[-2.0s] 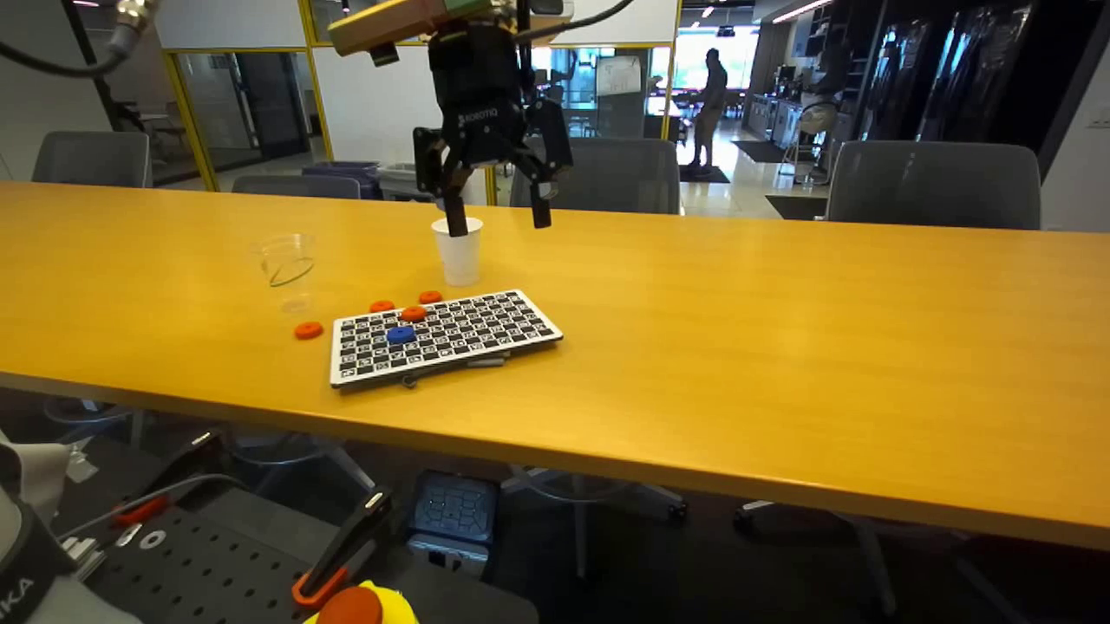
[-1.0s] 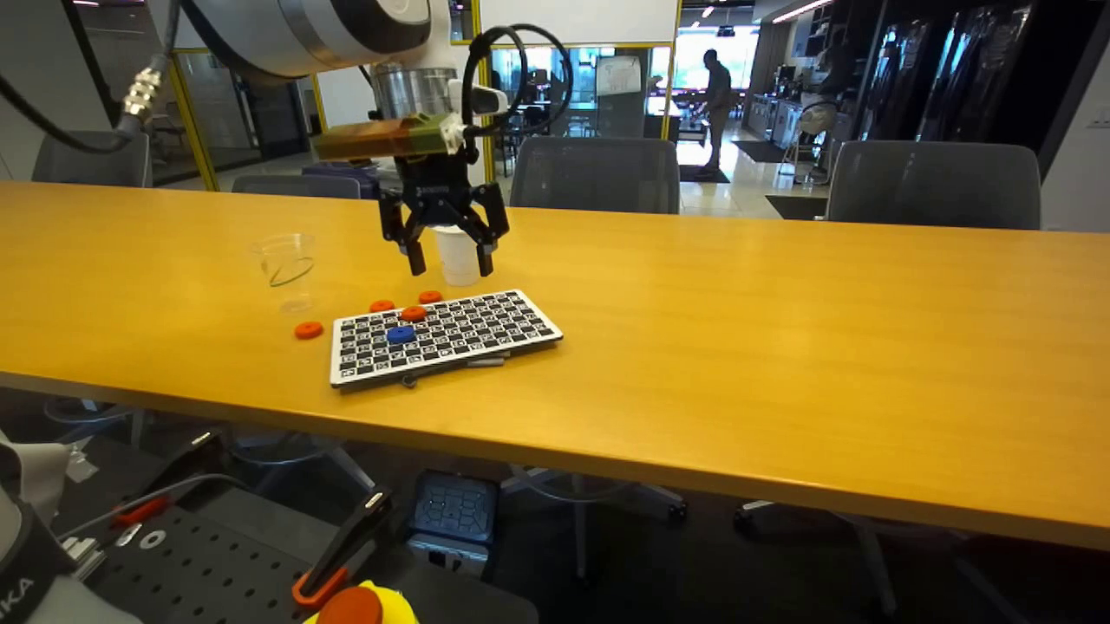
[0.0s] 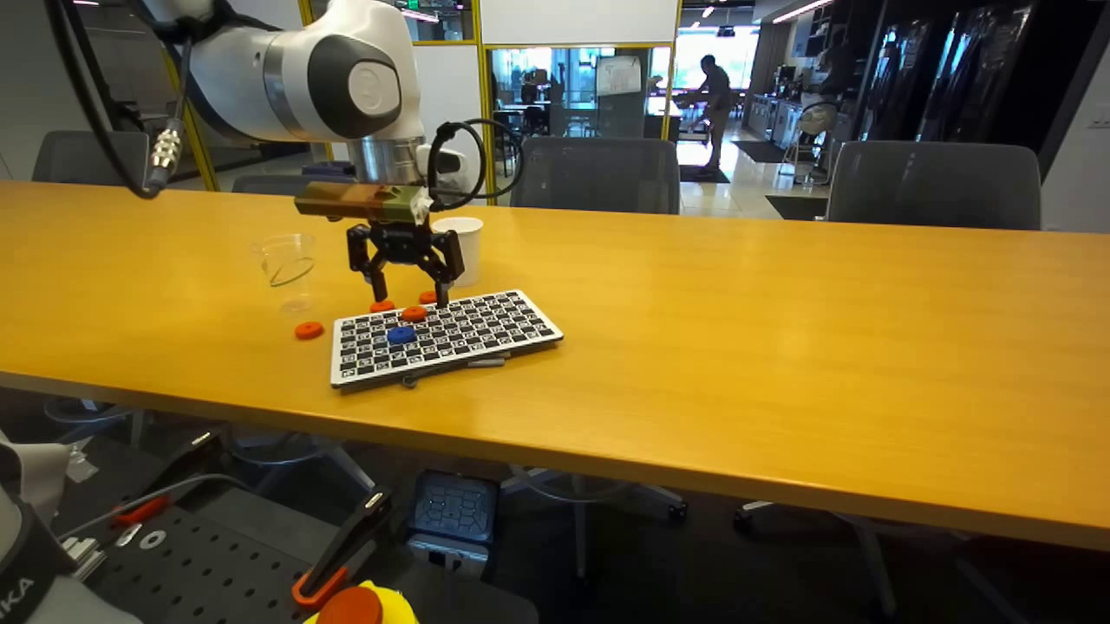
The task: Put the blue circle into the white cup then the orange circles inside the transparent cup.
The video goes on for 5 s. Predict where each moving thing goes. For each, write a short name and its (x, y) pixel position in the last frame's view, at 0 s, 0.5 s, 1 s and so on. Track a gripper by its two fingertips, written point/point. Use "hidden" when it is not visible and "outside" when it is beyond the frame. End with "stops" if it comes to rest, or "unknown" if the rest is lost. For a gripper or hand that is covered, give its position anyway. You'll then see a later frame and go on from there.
blue disc: (401, 335) (401, 335) (401, 335) (401, 335) (404, 330) (426, 299) (450, 263) (476, 225) (478, 215) hidden hidden
gripper: (441, 306)/(384, 301) (433, 323)/(376, 316) (433, 330)/(377, 323) (434, 333)/(378, 326) (426, 335)/(394, 331) (430, 328)/(405, 326) (467, 261)/(443, 261) (493, 221)/(470, 223) (492, 215)/(470, 216) (481, 210)/(460, 212) (470, 215)/(448, 216)

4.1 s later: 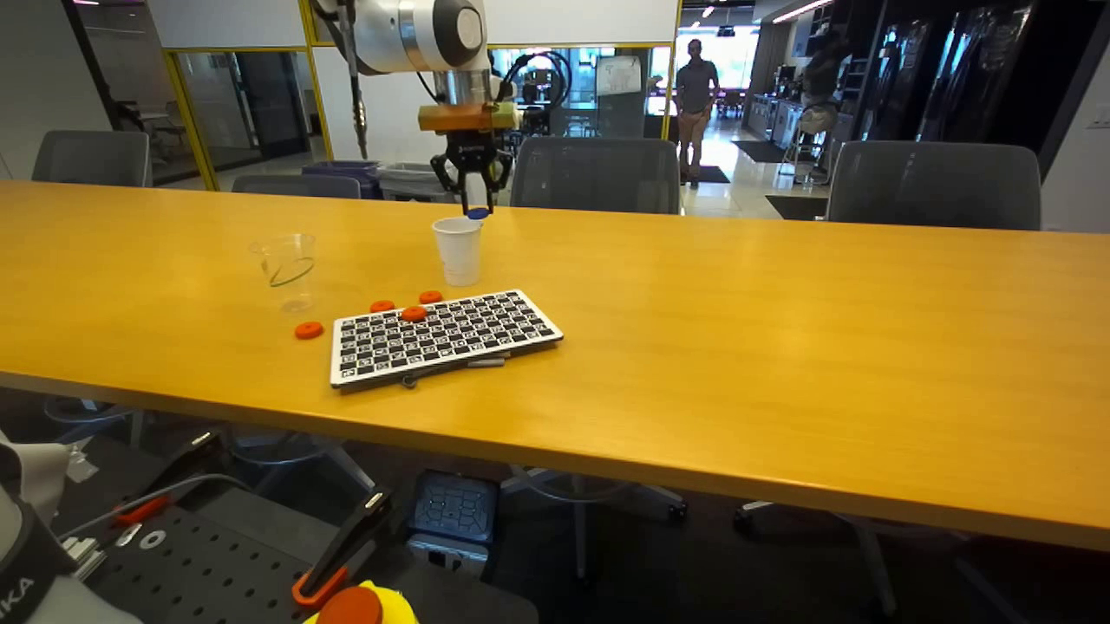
gripper: (491, 213)/(469, 214) (477, 211)/(455, 212) (470, 216)/(445, 216) (479, 207)/(430, 207) (454, 221)/(401, 223) (430, 252)/(375, 256) (435, 271)/(382, 277) (440, 280)/(388, 285) (451, 283)/(400, 287) stops

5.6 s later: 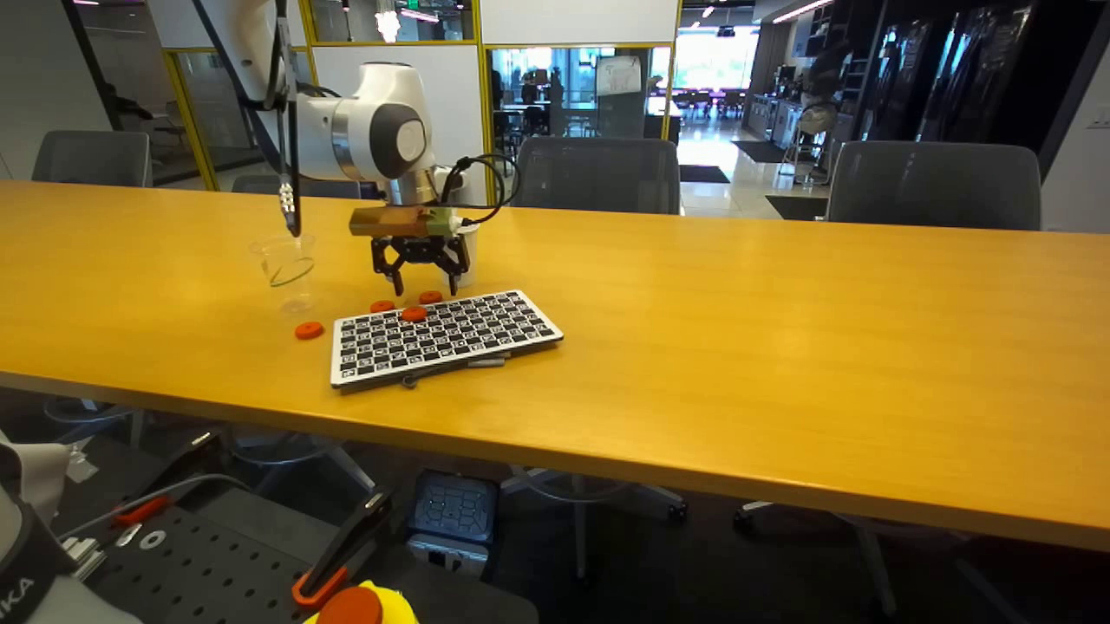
orange disc: (430, 298) (427, 298) (421, 298) (394, 275) (357, 246) (308, 229) (268, 232) (267, 232) (278, 236) (293, 291) (297, 302)
gripper: (451, 293)/(402, 294) (439, 300)/(415, 300) (433, 299)/(410, 300) (407, 279)/(383, 281) (371, 246)/(346, 250) (323, 226)/(297, 233) (282, 231)/(254, 238) (283, 230)/(256, 237) (293, 226)/(263, 233) (309, 214)/(249, 229) (354, 216)/(296, 228)

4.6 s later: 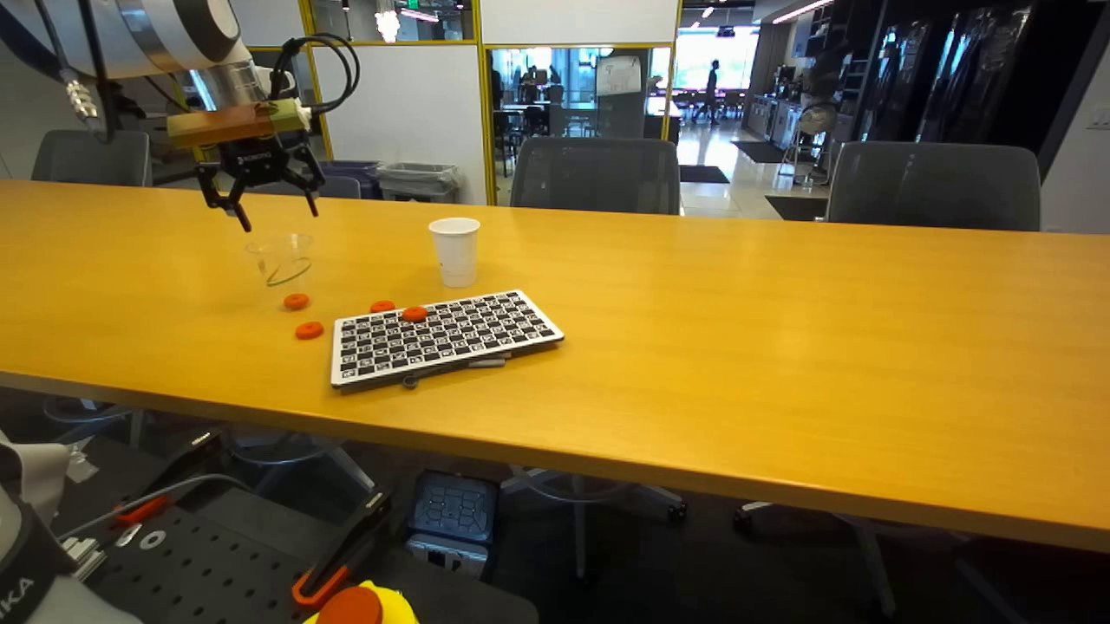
orange disc: (382, 307) (382, 307) (382, 307) (382, 307) (382, 307) (382, 307) (382, 307) (384, 307) (372, 301) (346, 267) (326, 241)
gripper: (313, 213)/(253, 228) (367, 217)/(310, 230) (397, 249)/(342, 262) (399, 277)/(343, 286) (400, 289)/(344, 295) (405, 295)/(349, 300) (408, 300)/(353, 305) (401, 307)/(368, 309) (388, 306)/(363, 307) (358, 267)/(332, 270) (342, 236)/(316, 243)

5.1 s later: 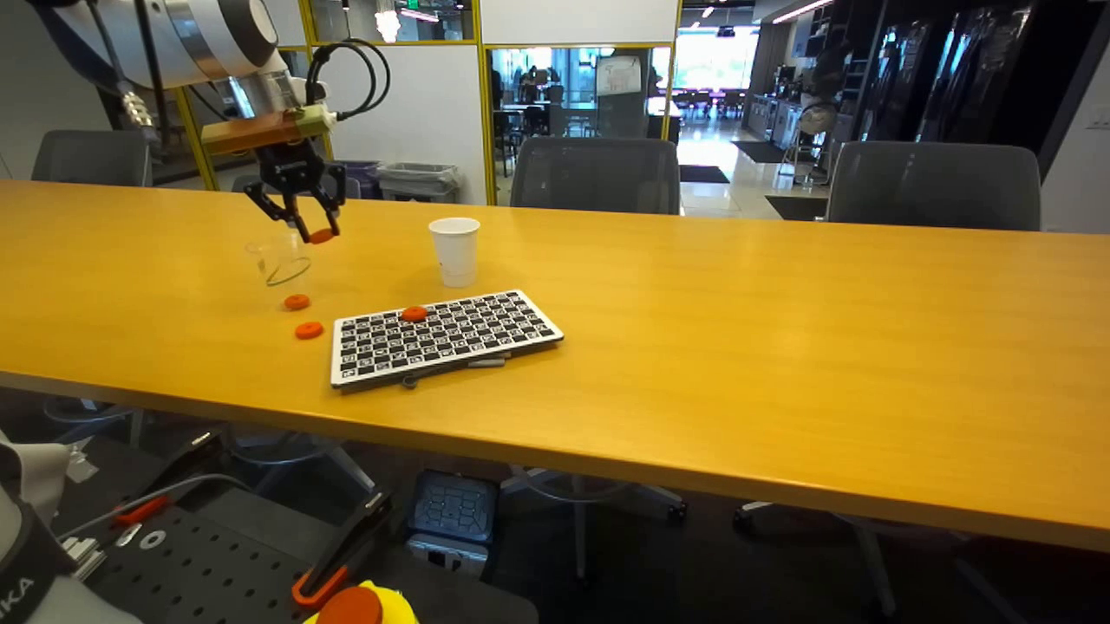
orange disc: (321, 236) (302, 233) (283, 231) (275, 235) (284, 281) (288, 296) stops
gripper: (336, 232)/(310, 239) (313, 229)/(287, 236) (299, 227)/(273, 234) (290, 229)/(263, 236) (305, 222)/(247, 234) (340, 223)/(281, 235) (385, 248)/(330, 256) (415, 291)/(362, 290) (423, 313)/(374, 305) (432, 311)/(383, 303) (432, 316)/(391, 308)

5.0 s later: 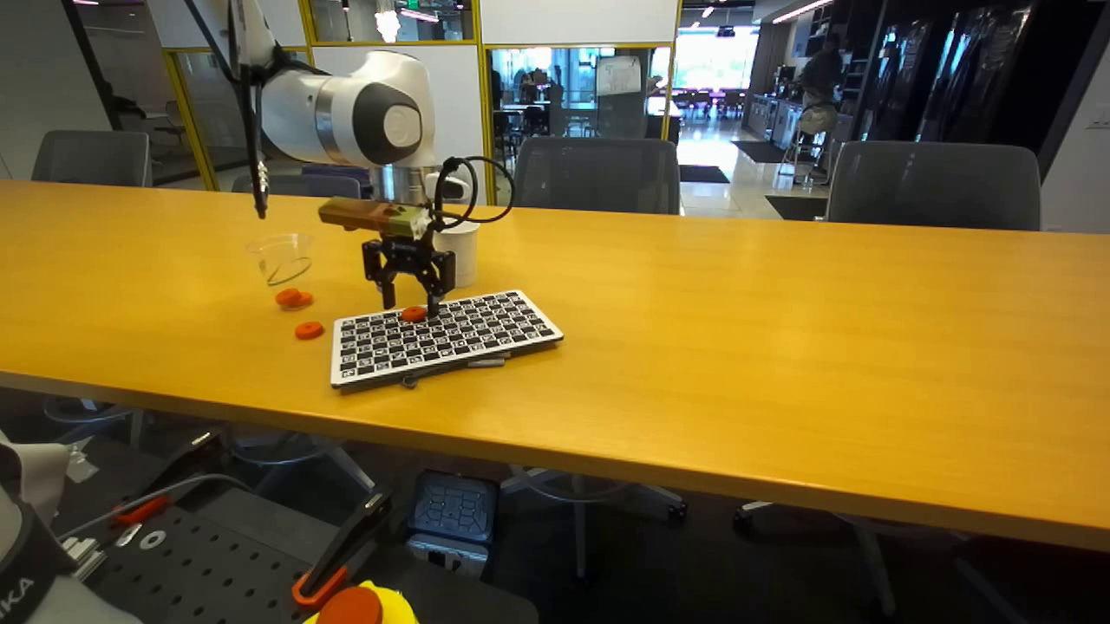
orange disc: (413, 314) (411, 313) (395, 302) (359, 261) (322, 234) (298, 224) (284, 228) (282, 252) (296, 293) stops
gripper: (432, 316)/(391, 308) (424, 317)/(403, 313) (406, 307)/(384, 305) (371, 259)/(348, 263) (337, 228)/(313, 235) (310, 220)/(286, 229) (295, 226)/(269, 234) (293, 231)/(261, 239) (321, 218)/(262, 231) (335, 225)/(276, 239) (329, 256)/(268, 267)

